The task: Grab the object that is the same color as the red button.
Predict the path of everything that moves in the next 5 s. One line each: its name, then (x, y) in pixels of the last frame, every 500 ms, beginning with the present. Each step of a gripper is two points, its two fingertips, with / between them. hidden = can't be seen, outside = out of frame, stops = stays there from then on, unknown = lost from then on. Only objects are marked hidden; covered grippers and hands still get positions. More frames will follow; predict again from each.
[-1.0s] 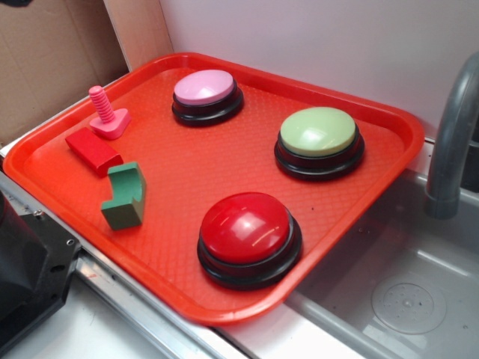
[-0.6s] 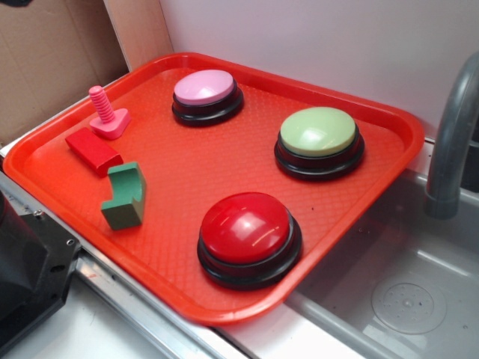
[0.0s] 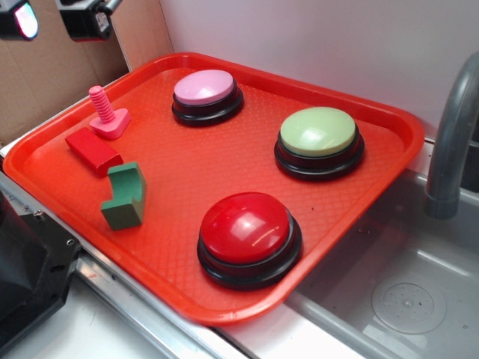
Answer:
red rectangular block: (94, 152) (94, 152) (94, 152) (92, 152) (91, 153) (90, 153) (85, 154) (82, 155) (89, 153) (87, 107) (115, 76)
robot's right gripper: (32, 43)/(91, 43) (43, 95)/(101, 79) (46, 143)/(100, 128) (55, 157)/(106, 139) (76, 161)/(127, 143) (70, 166)/(118, 140) (69, 166)/(118, 140) (70, 170)/(117, 148) (82, 163)/(118, 148) (79, 113)/(121, 102) (114, 84)/(155, 77)

